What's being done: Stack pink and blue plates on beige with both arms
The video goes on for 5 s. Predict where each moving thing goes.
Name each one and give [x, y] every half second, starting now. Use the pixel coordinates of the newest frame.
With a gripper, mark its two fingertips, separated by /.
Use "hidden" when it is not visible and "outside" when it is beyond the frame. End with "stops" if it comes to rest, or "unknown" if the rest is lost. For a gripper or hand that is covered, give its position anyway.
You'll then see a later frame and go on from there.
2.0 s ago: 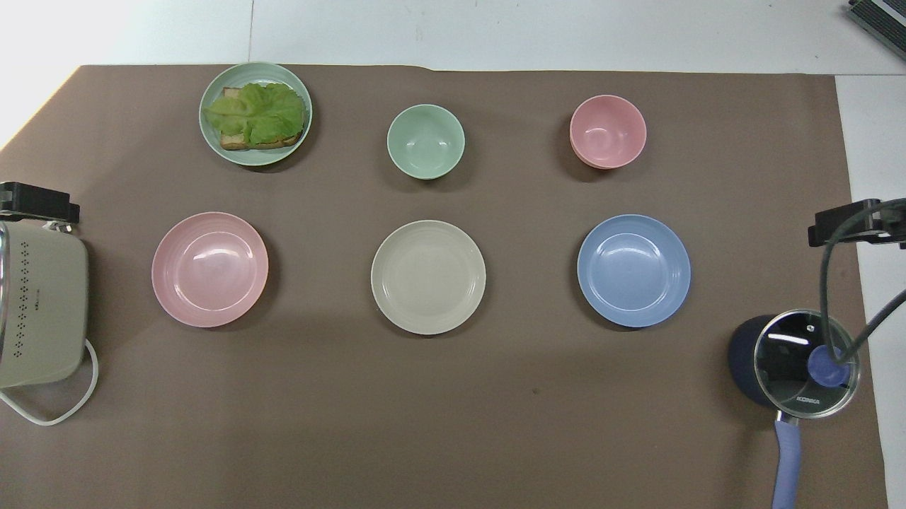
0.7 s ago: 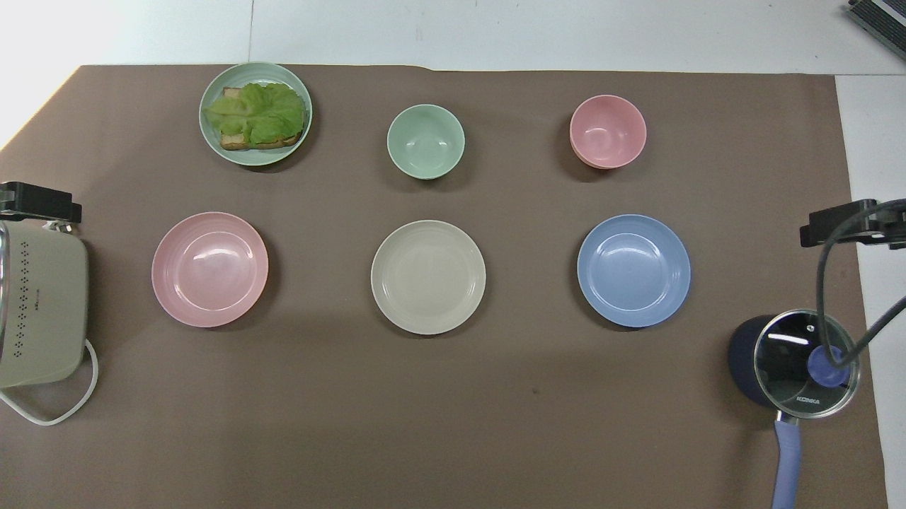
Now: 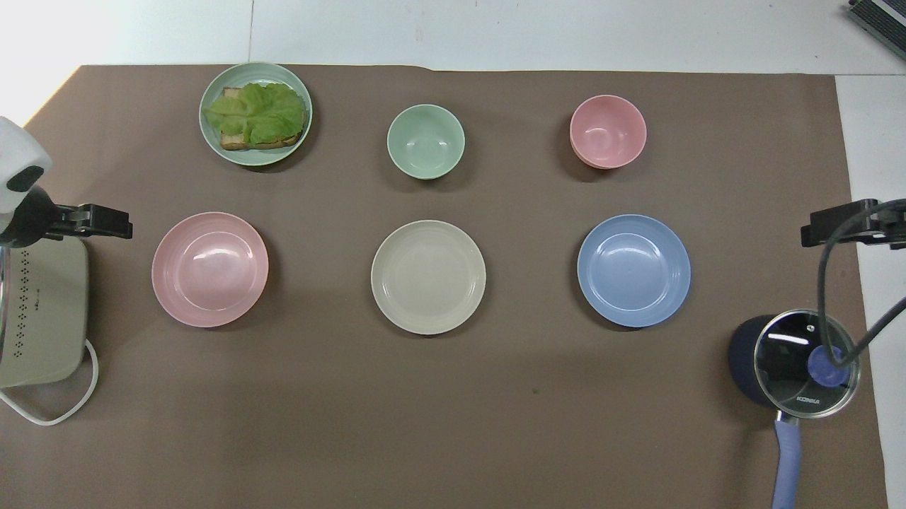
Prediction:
pink plate: [210, 269] [210, 269] [210, 269] [210, 269] [213, 272] [256, 268] [334, 274] [403, 277] [425, 276] stops
robot's left gripper: [123, 229]/[57, 231] [159, 240]/[102, 244] [177, 268]/[125, 275] [171, 282]/[142, 290] [157, 285]/[153, 286] [177, 282]/[174, 283] [285, 290]/[283, 291] [355, 297]/[352, 298] [370, 285]/[354, 292] [367, 269]/[317, 287] [267, 239]/[211, 248]

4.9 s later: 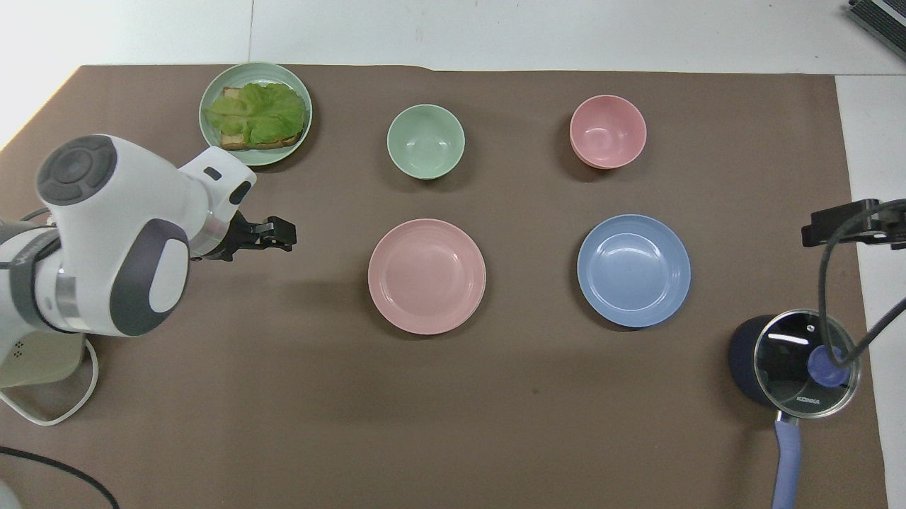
blue plate: [634, 270] [634, 270] [634, 270] [634, 270] [634, 270] [634, 270] [634, 270] [627, 254] [617, 244] [579, 244] [517, 245]
robot's left gripper: [289, 244]/[235, 253] [192, 235]/[124, 238] [112, 224]/[37, 224] [106, 225]/[29, 225] stops
robot's right gripper: [892, 239]/[810, 237] [892, 239]/[810, 236] [893, 237]/[811, 233] [828, 215]/[757, 212] [741, 233]/[686, 231] [714, 251]/[664, 249] [703, 258]/[668, 256] [678, 256]/[674, 256] [672, 247]/[669, 247] [650, 244]/[648, 244] [579, 247]/[577, 246]

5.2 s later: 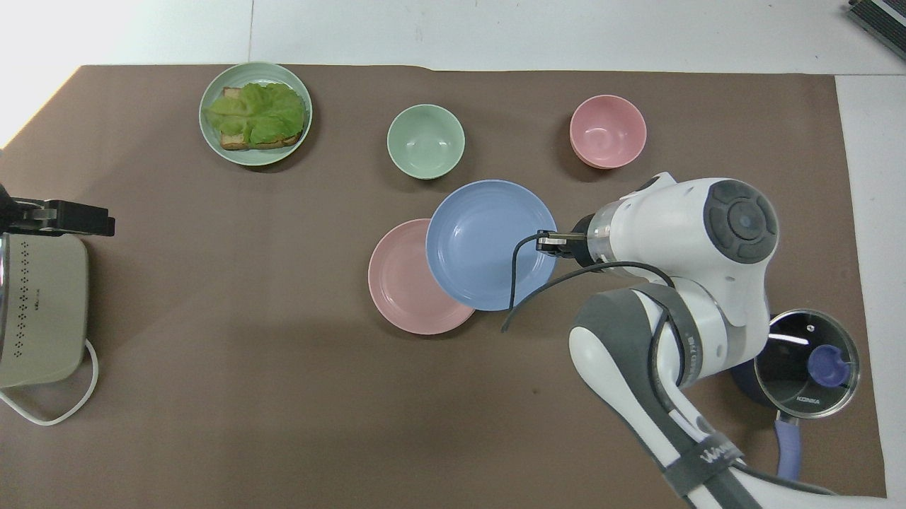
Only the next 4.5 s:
blue plate: [491, 245] [447, 264] [430, 271] stops
robot's right gripper: [555, 249]/[553, 249] [508, 264]/[505, 264] [488, 272]/[486, 272] [501, 268]/[470, 266] [570, 236]/[518, 226] [682, 218]/[625, 203] [818, 227]/[747, 210] [883, 239]/[798, 223] [870, 232]/[787, 221] [866, 236]/[783, 228]

